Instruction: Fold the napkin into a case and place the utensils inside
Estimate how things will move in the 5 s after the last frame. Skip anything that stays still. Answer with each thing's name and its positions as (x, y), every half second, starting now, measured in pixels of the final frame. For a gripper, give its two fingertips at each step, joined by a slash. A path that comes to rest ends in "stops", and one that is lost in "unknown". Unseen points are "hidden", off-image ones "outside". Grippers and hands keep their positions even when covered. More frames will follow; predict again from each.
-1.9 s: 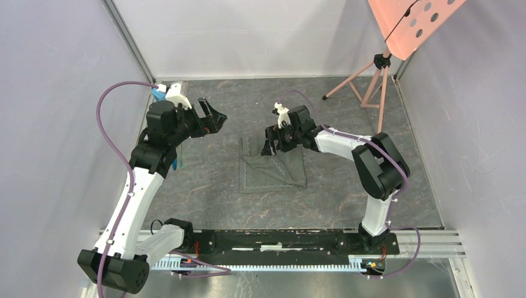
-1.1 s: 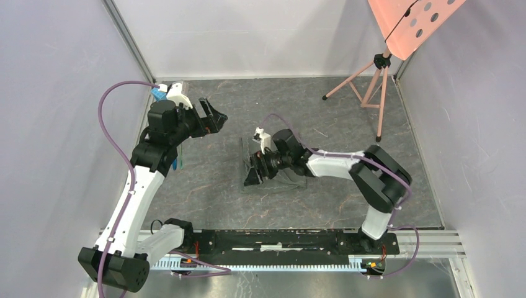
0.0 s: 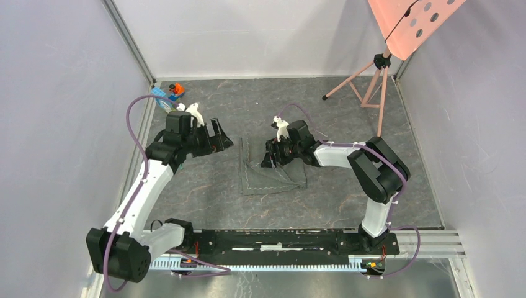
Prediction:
grey cloth napkin: (273, 166) (273, 166) (273, 166) (276, 163) (288, 157) (291, 161) (295, 166) stops
robot's left gripper: (213, 148)/(232, 143) (211, 159)/(229, 155) (215, 160)/(233, 156) (231, 169)/(247, 162) (238, 147)/(254, 140) (255, 153)/(266, 151) (256, 186)/(269, 183) (264, 189)/(271, 187) (266, 191)/(271, 189) (267, 191)/(269, 190) (266, 192)/(266, 192)
robot's right gripper: (262, 164)/(273, 160) (259, 163)/(267, 159) (251, 187)/(259, 181) (278, 185)/(282, 183) (309, 154)/(320, 151) (303, 168)/(315, 163) (315, 179)/(330, 175) (322, 185)/(332, 185) (323, 190)/(331, 190) stops

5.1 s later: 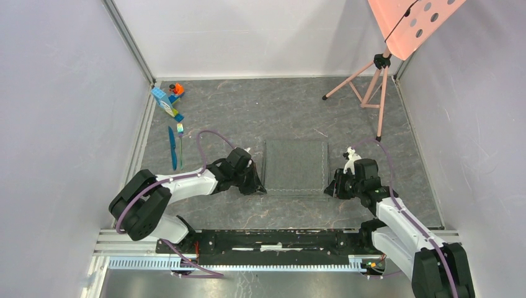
robot's left gripper: (266, 192)/(266, 192) (264, 190)/(264, 190) (260, 194)/(263, 193) (267, 184)/(270, 183) (267, 191)/(268, 191) (267, 191)/(267, 191) (267, 192)/(267, 192) (268, 191)/(268, 191) (267, 160)/(277, 155) (271, 148)/(281, 142) (266, 147)/(276, 141)
robot's right gripper: (325, 191)/(328, 191) (325, 190)/(325, 190) (323, 195)/(328, 195) (319, 190)/(321, 190) (300, 180)/(306, 179) (265, 168)/(269, 167) (259, 148)/(263, 148) (261, 134)/(268, 133) (292, 138)/(301, 137) (304, 144)/(312, 145) (317, 141)/(327, 142)

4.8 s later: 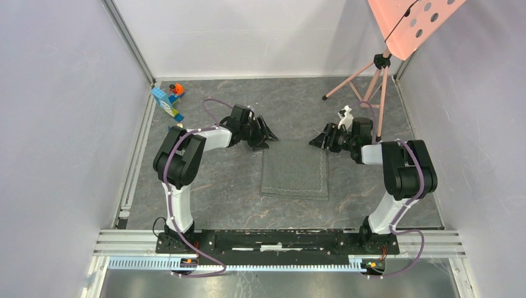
robot's left gripper: (268, 146)/(277, 140) (270, 152)/(277, 149) (264, 186)/(268, 184) (266, 187)/(270, 186) (268, 188)/(272, 187) (261, 191)/(272, 188) (253, 126)/(271, 129) (237, 144)/(257, 149) stops
robot's right gripper: (311, 142)/(320, 144) (300, 144)/(310, 143) (266, 159)/(273, 159) (261, 158)/(267, 158) (257, 156)/(263, 156) (264, 151)/(274, 149) (315, 176)/(323, 177) (321, 187)/(327, 188) (319, 190)/(326, 192) stops

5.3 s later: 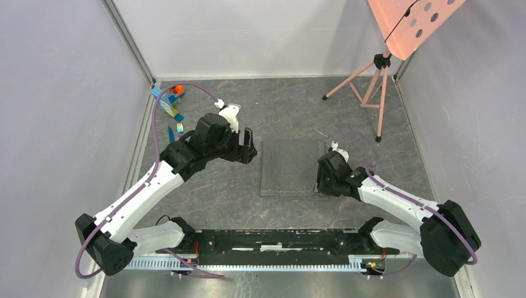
robot's left gripper: (236, 147)/(256, 152) (236, 147)/(256, 152) (237, 147)/(256, 152) (235, 148)/(255, 153) (234, 147)/(254, 152) (234, 147)/(254, 152) (236, 151)/(255, 156) (256, 176)/(270, 177) (265, 185)/(274, 185) (259, 190)/(264, 190) (258, 188)/(266, 187)
robot's right gripper: (315, 189)/(323, 191) (310, 184)/(319, 187) (305, 176)/(306, 176) (285, 164)/(287, 164) (274, 154)/(276, 154) (274, 149)/(276, 149) (268, 142)/(280, 144) (290, 141)/(298, 141) (306, 144)/(312, 145) (302, 144)/(312, 143) (273, 145)/(284, 141)

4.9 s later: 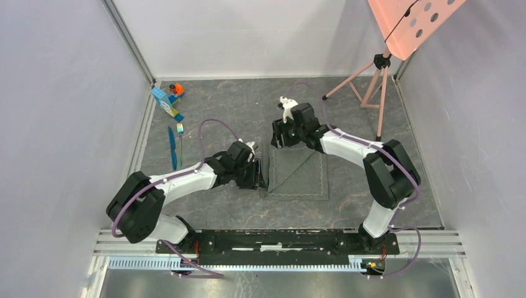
robot's left gripper: (258, 187)/(266, 187) (259, 189)/(264, 189) (259, 190)/(264, 190) (259, 191)/(263, 191) (259, 191)/(263, 191) (260, 191)/(263, 191) (258, 191)/(262, 191) (256, 186)/(264, 186) (276, 182)/(280, 182) (270, 189)/(272, 189) (268, 182)/(273, 182)
robot's right gripper: (273, 142)/(284, 138) (271, 147)/(279, 144) (269, 145)/(276, 142) (271, 144)/(272, 144) (268, 143)/(270, 142) (266, 141)/(268, 140) (263, 140)/(269, 138) (276, 133)/(287, 130) (293, 143)/(302, 143) (299, 142)/(308, 142) (300, 138)/(309, 137)

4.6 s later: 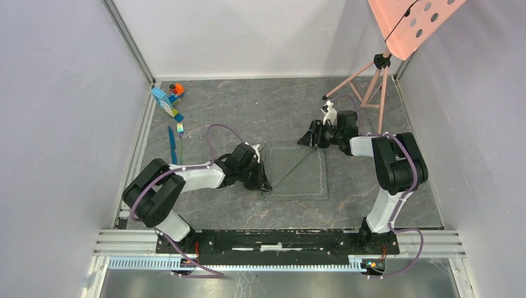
robot's left gripper: (269, 189)/(271, 189) (269, 182)/(273, 181) (264, 192)/(267, 191) (263, 154)/(276, 152) (259, 149)/(269, 149) (259, 150)/(263, 150) (255, 150)/(264, 149) (261, 149)/(271, 148) (262, 149)/(265, 149) (260, 150)/(262, 150) (236, 132)/(246, 130)
robot's right gripper: (299, 142)/(308, 142) (300, 141)/(309, 140) (300, 145)/(310, 144) (296, 147)/(307, 144) (301, 170)/(311, 167) (303, 174)/(313, 170) (304, 173)/(313, 170) (304, 173)/(313, 170) (304, 173)/(312, 169) (310, 167)/(319, 163) (284, 175)/(295, 168)

